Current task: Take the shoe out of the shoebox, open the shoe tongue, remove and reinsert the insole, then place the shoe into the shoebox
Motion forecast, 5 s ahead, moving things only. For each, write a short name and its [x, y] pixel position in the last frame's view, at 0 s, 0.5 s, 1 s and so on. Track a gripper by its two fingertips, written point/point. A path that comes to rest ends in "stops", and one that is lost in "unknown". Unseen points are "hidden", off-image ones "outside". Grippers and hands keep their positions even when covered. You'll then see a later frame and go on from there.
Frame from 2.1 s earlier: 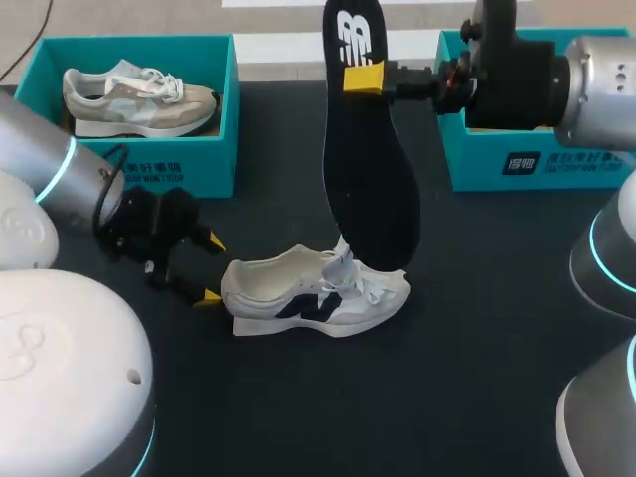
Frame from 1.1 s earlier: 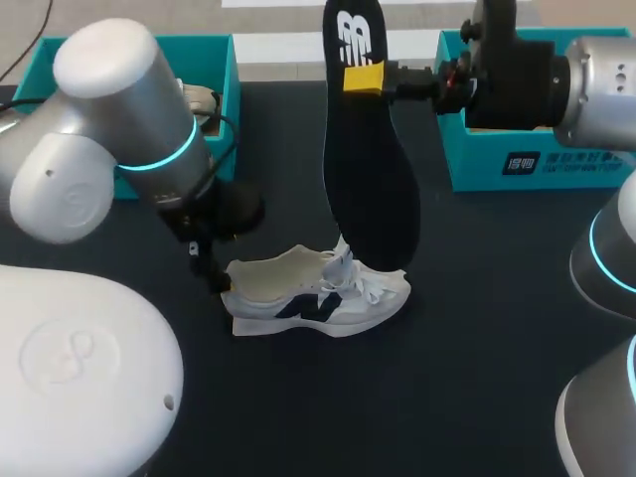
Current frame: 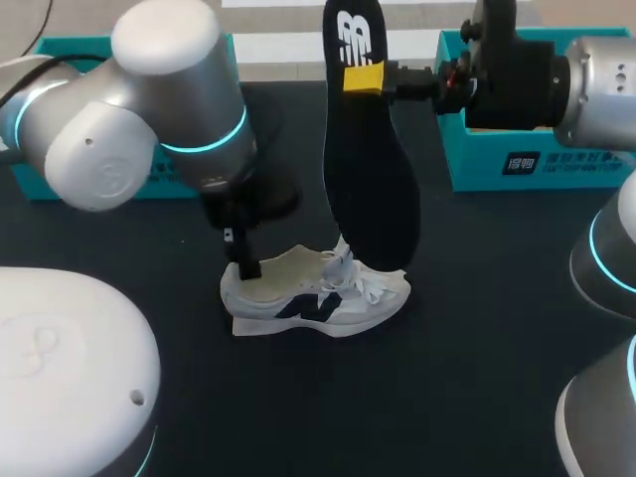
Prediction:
white sneaker with black logo: [314, 292] [314, 292] [314, 293] [315, 293] [309, 290] [298, 285] [301, 281] [327, 283] [350, 287] [345, 283] [341, 279]
robot's left gripper: [252, 232]/[257, 279] [278, 229]/[283, 271] [293, 260]/[296, 282] [297, 283]/[297, 285] [298, 269]/[297, 270] [295, 268]/[293, 269] [308, 262]/[306, 262] [346, 271]/[344, 271] [363, 270]/[360, 270] [347, 256]/[345, 256] [349, 256]/[347, 255]

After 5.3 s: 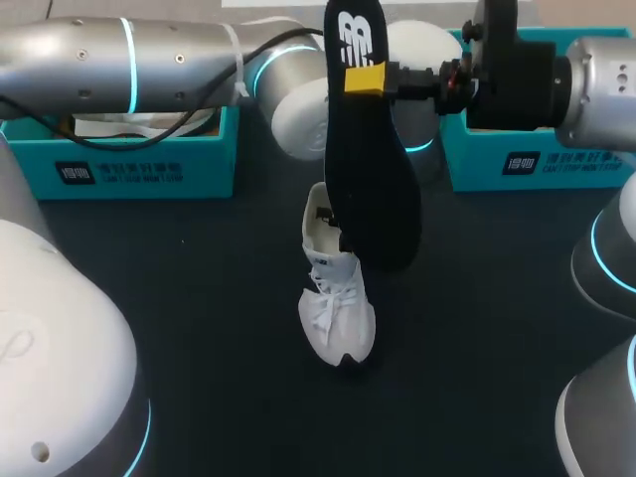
black and blue insole: [369, 138] [369, 138] [369, 138] [394, 127] [402, 123] [410, 118] [418, 113] [379, 113] [339, 113] [321, 108] [302, 104]
robot's left gripper: [349, 263]/[347, 263] [362, 262]/[343, 260] [382, 216]/[331, 220] [375, 168]/[323, 182] [358, 124]/[310, 150] [347, 121]/[303, 152] [315, 93]/[289, 141] [305, 89]/[294, 139] [319, 100]/[315, 125] [327, 109]/[326, 117] [314, 111]/[314, 115]
robot's right gripper: [345, 86]/[345, 87] [345, 86]/[345, 87] [345, 86]/[345, 87] [384, 72]/[384, 73] [424, 69]/[424, 71] [415, 65]/[415, 66] [409, 68]/[409, 70] [369, 75]/[369, 77] [331, 77]/[331, 79] [314, 72]/[314, 73] [310, 68]/[312, 97]

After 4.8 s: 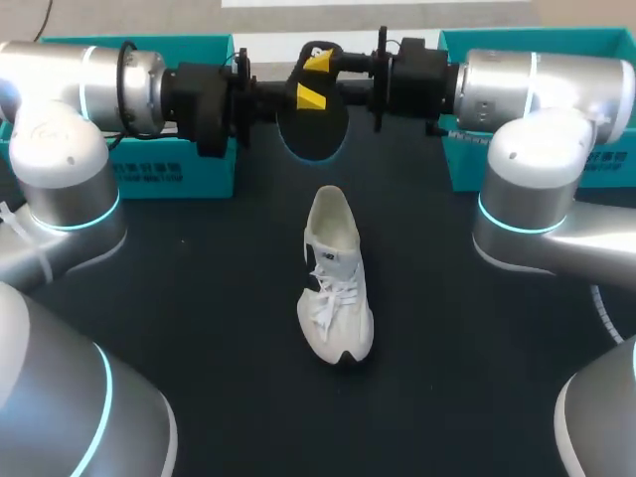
black and blue insole: [314, 103] [283, 104] [280, 103] [281, 115] [282, 127] [280, 121] [282, 116] [283, 118] [281, 128] [281, 126] [289, 117]
robot's left gripper: [324, 110]/[324, 113] [293, 108]/[293, 111] [290, 108]/[290, 111] [297, 113]/[297, 118] [290, 128]/[290, 133] [289, 120]/[289, 125] [290, 106]/[290, 109] [293, 105]/[293, 105] [293, 106]/[294, 104] [293, 95]/[293, 92] [304, 87]/[303, 84]
robot's right gripper: [305, 71]/[306, 86] [336, 73]/[339, 120] [383, 76]/[385, 123] [386, 77]/[387, 124] [386, 77]/[387, 124] [386, 77]/[387, 124] [387, 77]/[387, 124] [387, 76]/[388, 124] [387, 76]/[388, 124] [373, 70]/[387, 117] [365, 45]/[394, 93]

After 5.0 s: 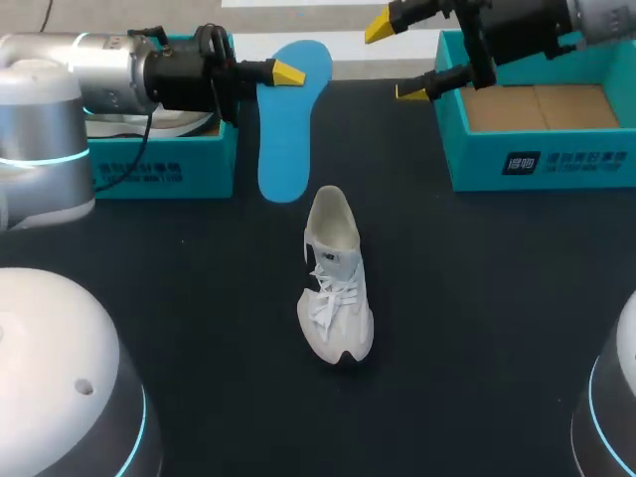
black and blue insole: [289, 117] [299, 120] [308, 122] [318, 124] stops
robot's left gripper: [304, 87]/[303, 84] [317, 91]/[316, 87] [326, 92]/[326, 88] stops
robot's right gripper: [365, 45]/[394, 93] [343, 24]/[391, 71] [303, 32]/[368, 63] [299, 48]/[372, 49] [290, 59]/[361, 47] [276, 64]/[347, 55] [283, 67]/[355, 59] [283, 67]/[355, 59] [283, 67]/[354, 59] [277, 60]/[349, 56] [305, 52]/[377, 59]

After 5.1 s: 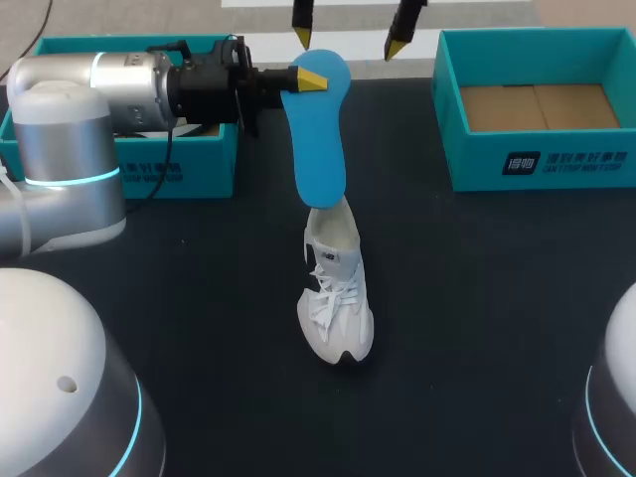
black and blue insole: [318, 125] [318, 125] [318, 125] [318, 126] [318, 126] [317, 120] [315, 113] [314, 107] [313, 101] [311, 94] [310, 88]
robot's left gripper: [326, 92]/[326, 89] [326, 92]/[326, 89] [326, 92]/[326, 89] [326, 92]/[326, 89] [326, 92]/[326, 89] [326, 92]/[326, 89] [326, 97]/[326, 94] [322, 69]/[322, 68] [323, 58]/[323, 59] [319, 62]/[319, 64] [318, 56]/[317, 59]
robot's right gripper: [310, 52]/[381, 62] [326, 58]/[389, 83] [333, 52]/[386, 88] [365, 64]/[406, 97] [376, 70]/[394, 111] [391, 69]/[393, 113] stops

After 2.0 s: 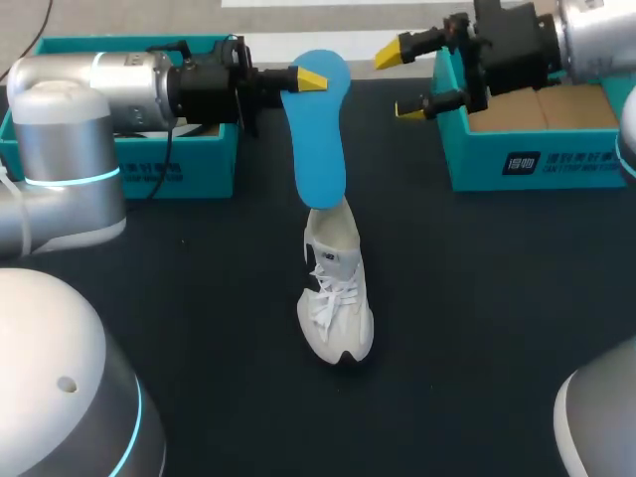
black and blue insole: [318, 126] [317, 120] [315, 113] [314, 107] [313, 101] [311, 94] [310, 88] [308, 81] [307, 75] [306, 68] [304, 62]
robot's left gripper: [326, 92]/[326, 89] [326, 92]/[326, 89] [326, 97]/[326, 94] [322, 69]/[322, 68] [323, 58]/[323, 59] [319, 62]/[319, 64] [318, 56]/[317, 59] [317, 56]/[317, 59] [318, 56]/[317, 59] [321, 38]/[321, 41] [321, 40]/[321, 45]
robot's right gripper: [376, 70]/[394, 111] [391, 69]/[393, 113] stops

